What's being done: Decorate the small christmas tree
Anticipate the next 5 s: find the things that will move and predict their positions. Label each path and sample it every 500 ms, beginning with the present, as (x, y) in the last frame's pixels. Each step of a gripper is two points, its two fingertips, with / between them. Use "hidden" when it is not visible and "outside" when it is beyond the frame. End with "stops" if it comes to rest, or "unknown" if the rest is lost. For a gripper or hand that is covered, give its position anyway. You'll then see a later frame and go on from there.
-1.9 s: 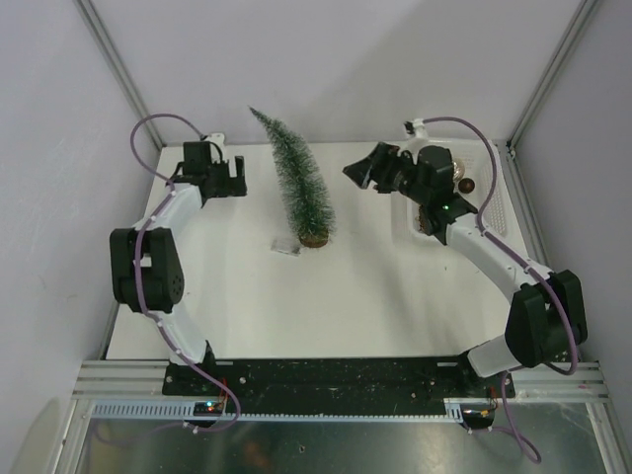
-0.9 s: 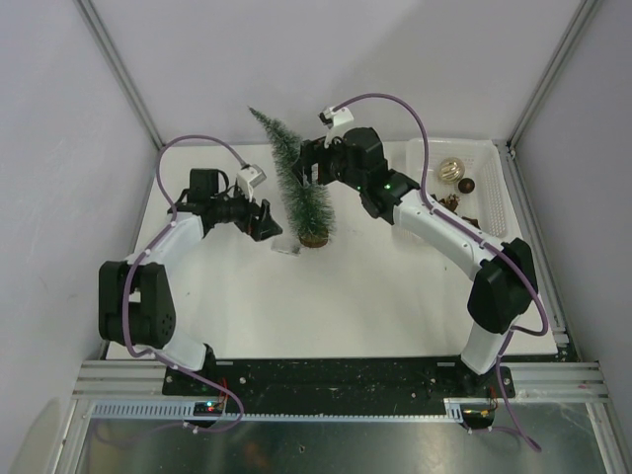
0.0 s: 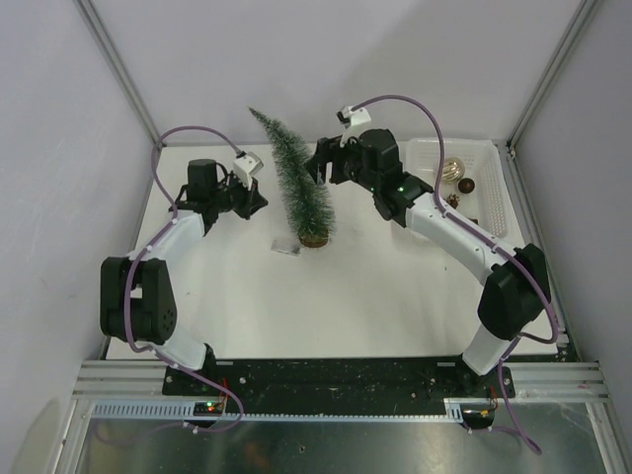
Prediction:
small green christmas tree: (302, 184) (302, 184) (302, 184) (302, 184) (301, 184) (297, 184) (294, 185) (301, 184) (311, 184) (318, 199) (293, 227)
robot's left gripper: (267, 201)/(267, 201) (255, 198)/(272, 218) (257, 208)/(270, 231) (264, 214)/(273, 234) (282, 213)/(282, 215) (258, 214)/(258, 214) (252, 215)/(252, 215) (257, 214)/(257, 214) (257, 212)/(257, 212) (258, 190)/(258, 190) (273, 175)/(275, 176)
robot's right gripper: (306, 165)/(328, 158) (308, 166)/(330, 159) (311, 161)/(333, 155) (311, 162)/(333, 156) (312, 165)/(333, 159) (313, 165)/(336, 158) (281, 162)/(307, 150) (280, 171)/(291, 165) (312, 169)/(312, 169) (322, 184)/(322, 184) (302, 210)/(302, 210)

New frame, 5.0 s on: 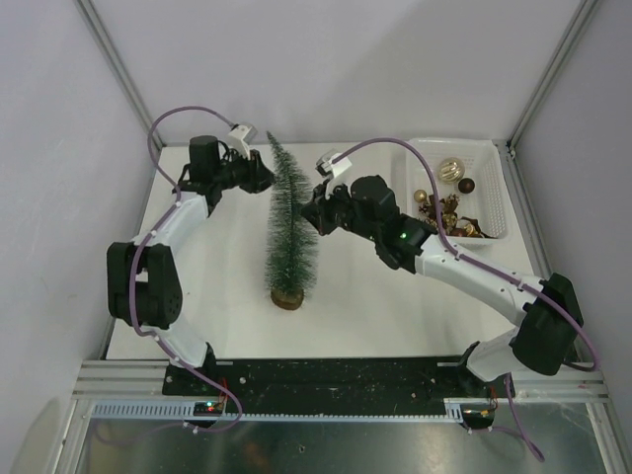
small green christmas tree: (290, 229) (290, 210) (273, 218) (269, 216) (247, 211) (236, 217) (238, 215) (243, 212) (270, 202) (297, 211) (295, 220)
clear battery box with string lights: hidden (279, 250) hidden hidden (278, 231) (280, 230) (280, 230) (280, 230) hidden hidden hidden
robot's left gripper: (276, 176)/(280, 178) (302, 179)/(308, 184) (305, 174)/(314, 186) (308, 164)/(314, 175) (298, 149)/(304, 162) (279, 155)/(290, 168) (217, 100)/(251, 106) (229, 129)/(261, 138) (235, 124)/(266, 133) (234, 127)/(265, 137) (256, 172)/(280, 184)
robot's right gripper: (299, 210)/(299, 210) (292, 206)/(292, 206) (284, 210)/(284, 210) (280, 206)/(280, 206) (260, 200)/(260, 200) (249, 208)/(249, 208) (249, 207)/(249, 207) (256, 206)/(256, 206) (296, 195)/(296, 195) (325, 200)/(325, 200) (318, 205)/(318, 205)

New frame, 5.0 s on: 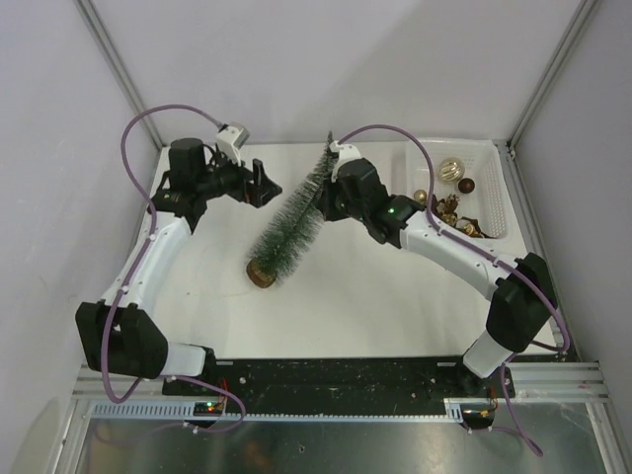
small green christmas tree: (294, 221) (305, 213) (317, 205) (318, 203) (310, 210) (312, 215) (328, 209) (345, 202) stops
robot's left gripper: (257, 176)/(281, 188) (262, 193)/(284, 205) (260, 193)/(283, 205) (258, 193)/(282, 205) (257, 192)/(281, 204) (256, 191)/(280, 204) (256, 191)/(280, 204) (256, 190)/(280, 203) (257, 191)/(281, 203) (260, 194)/(283, 204) (260, 196)/(284, 206)
robot's right gripper: (318, 205)/(318, 205) (324, 197)/(324, 197) (337, 181)/(337, 181) (323, 194)/(323, 194) (315, 201)/(315, 201) (313, 213)/(313, 213) (347, 193)/(347, 193) (350, 203)/(357, 201) (354, 196)/(388, 187) (443, 138)/(471, 149) (471, 168)/(490, 181)

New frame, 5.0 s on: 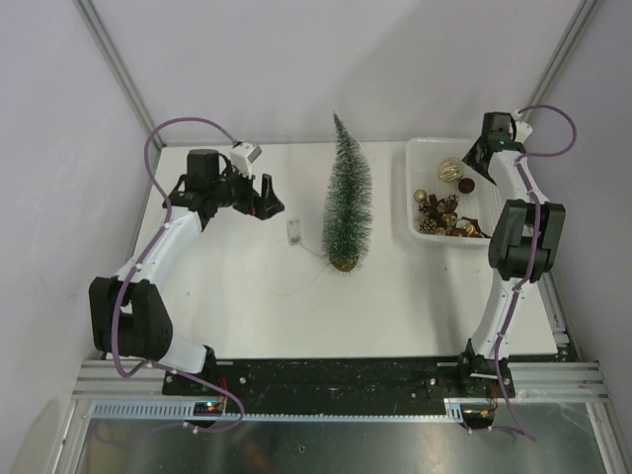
dark brown bauble: (466, 185) (467, 186) (470, 191) (462, 188) (428, 152) (395, 172) (376, 185) (368, 187) (369, 186) (372, 182) (375, 178)
robot's left gripper: (261, 196)/(284, 206) (262, 198)/(284, 208) (263, 200)/(285, 210) (269, 188)/(290, 197) (273, 189)/(293, 198) (292, 161)/(309, 174) (314, 178)/(320, 193) (328, 186)/(330, 204) (328, 186)/(331, 199) (333, 194)/(334, 197) (333, 197)/(333, 197)
robot's right gripper: (473, 167)/(492, 180) (468, 182)/(484, 194) (468, 188)/(480, 197) (461, 184)/(474, 193) (423, 149)/(440, 155) (396, 167)/(413, 170) (370, 183)/(387, 181) (361, 186)/(378, 183) (364, 184)/(381, 180) (370, 179)/(387, 176) (370, 176)/(388, 173)

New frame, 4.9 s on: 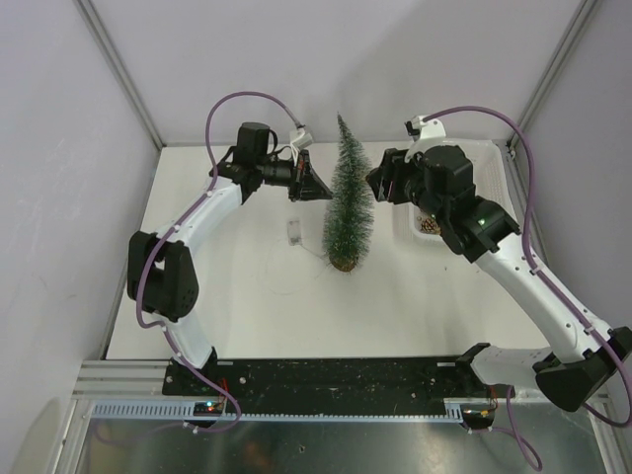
dark brown bauble: (374, 179) (376, 175) (377, 173) (379, 168) (375, 168) (377, 169) (375, 172) (381, 171) (380, 168) (377, 165) (381, 173)
robot's right gripper: (370, 177)/(388, 174) (371, 174)/(388, 171) (372, 173)/(390, 170) (377, 164)/(395, 161) (366, 168)/(384, 164) (371, 168)/(390, 163) (371, 171)/(389, 166) (376, 170)/(394, 166) (374, 164)/(392, 161) (373, 164)/(391, 161) (377, 172)/(395, 169)

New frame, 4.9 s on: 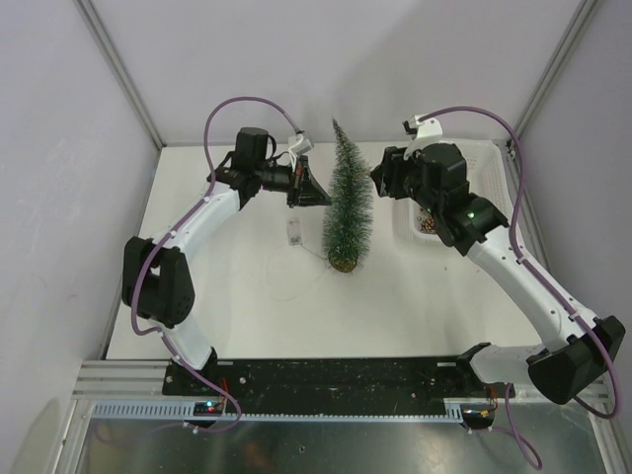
dark brown bauble: (379, 175) (387, 166) (383, 178) (379, 188) (380, 187) (376, 191) (370, 200) (389, 163) (411, 137) (421, 135) (421, 135)
brown and gold ribbon ornament: hidden (441, 206) hidden hidden hidden hidden hidden (441, 206) (441, 207) (437, 207) (416, 196)
robot's right gripper: (375, 173)/(393, 170) (385, 164)/(402, 162) (377, 171)/(394, 169) (375, 188)/(391, 186) (374, 184)/(390, 183) (375, 185)/(394, 184) (377, 184)/(399, 182) (442, 176)/(460, 185) (454, 201)/(471, 209) (457, 207)/(457, 207) (428, 162)/(428, 162)

